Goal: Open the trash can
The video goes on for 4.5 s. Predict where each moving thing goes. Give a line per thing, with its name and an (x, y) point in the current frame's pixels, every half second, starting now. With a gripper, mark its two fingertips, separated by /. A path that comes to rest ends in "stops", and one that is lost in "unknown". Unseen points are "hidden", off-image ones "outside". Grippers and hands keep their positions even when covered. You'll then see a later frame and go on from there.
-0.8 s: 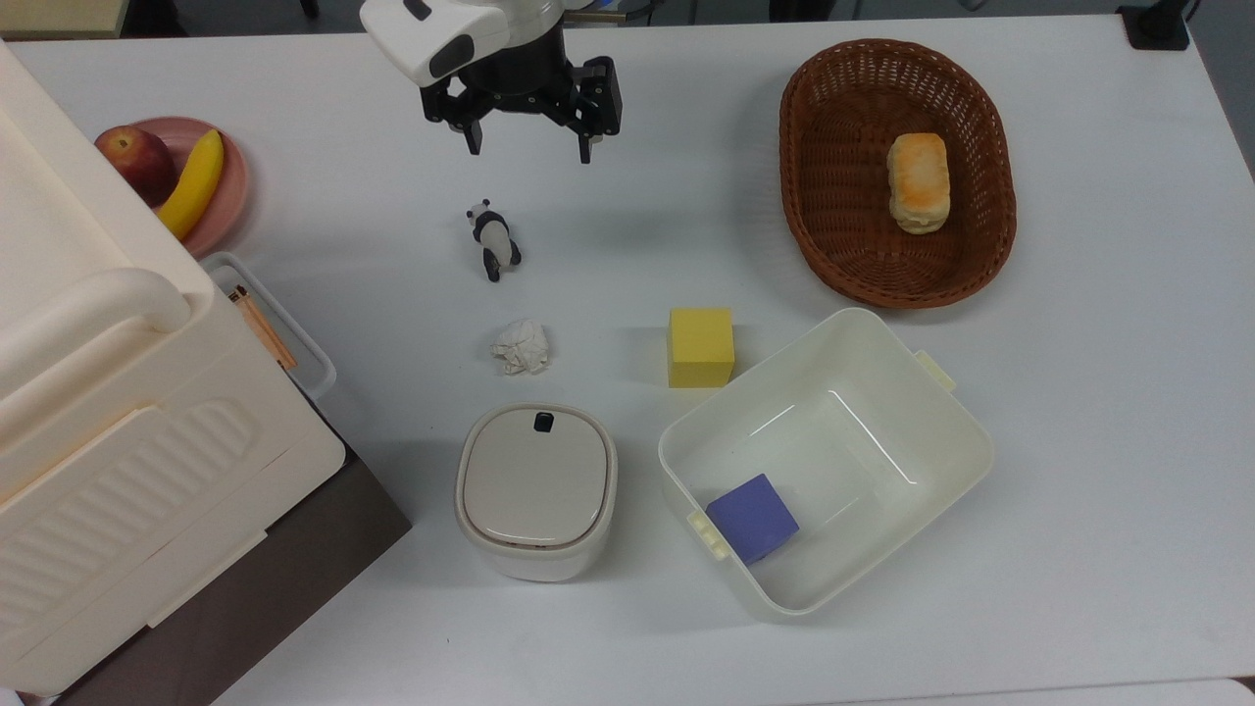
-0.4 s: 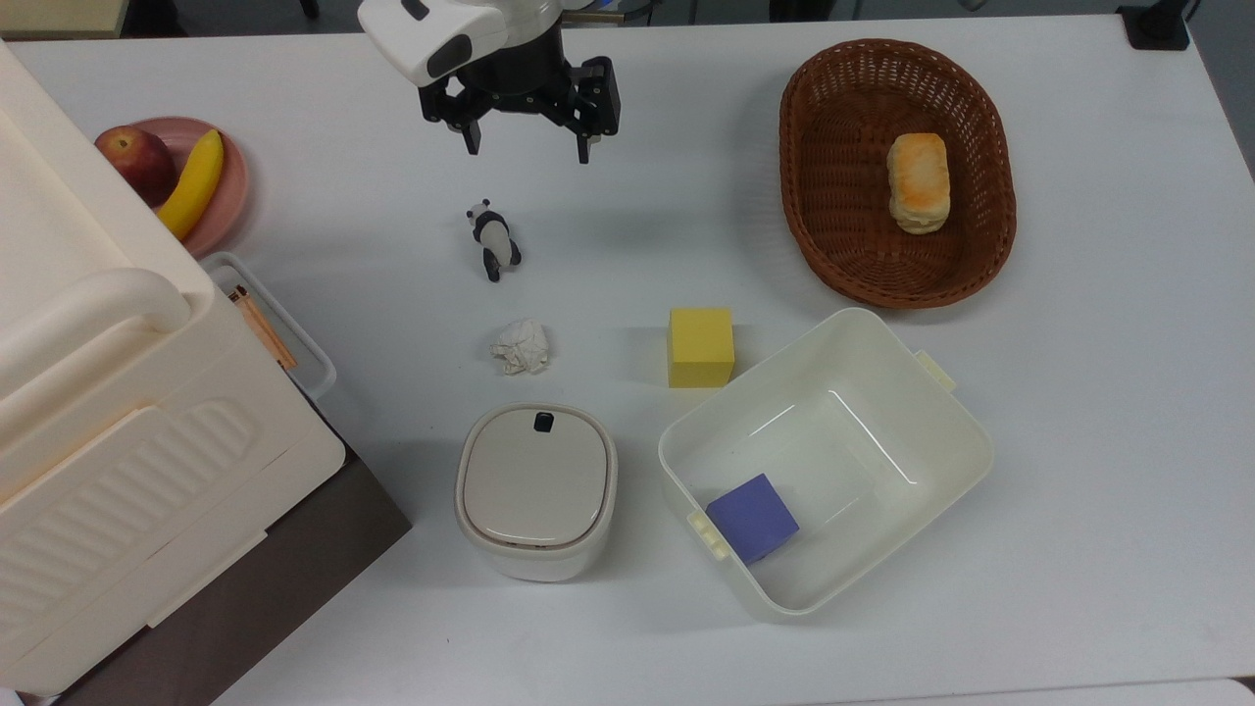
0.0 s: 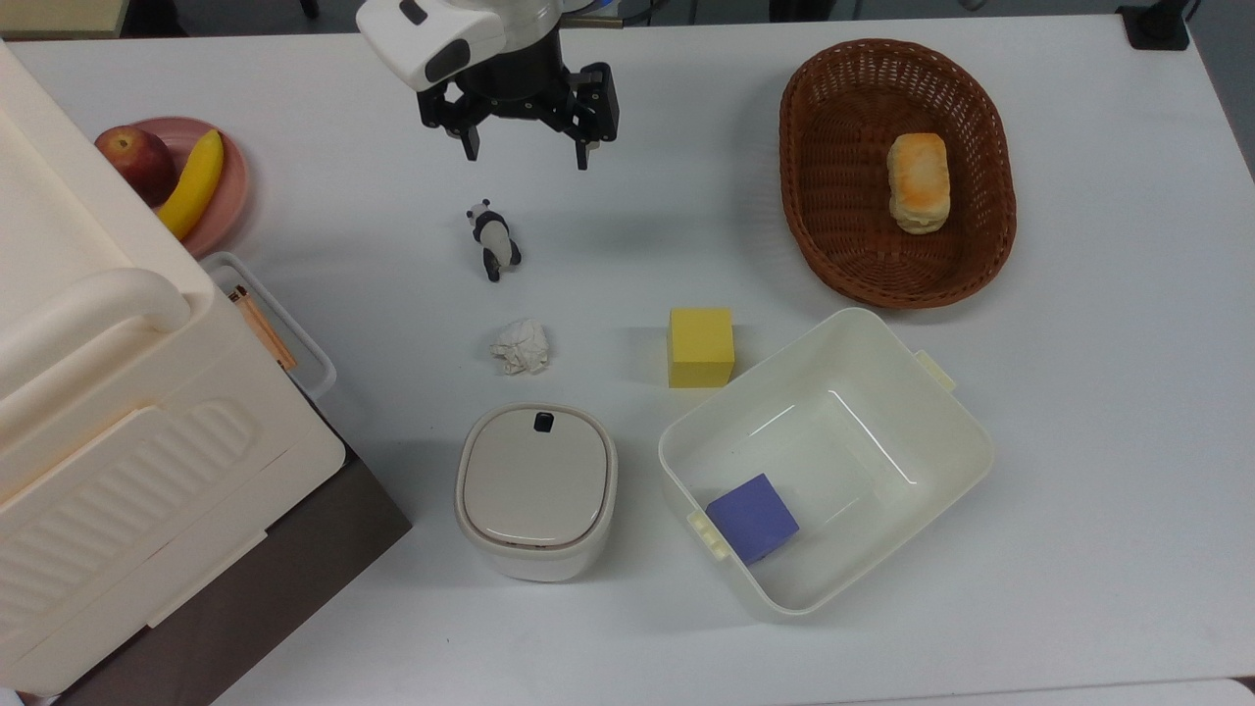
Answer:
white trash can lid: (535, 477) (535, 477) (535, 477) (535, 477) (535, 477) (535, 477) (535, 477) (533, 478) (530, 490) (527, 504)
gripper: (479, 157)/(580, 165) (484, 165)/(581, 173) (514, 202)/(566, 205) (545, 291)/(562, 291) (558, 357)/(576, 357) (551, 422)/(569, 423) (551, 439)/(568, 441) (544, 433)/(560, 435) (523, 313)/(547, 315) (459, 218)/(555, 221)

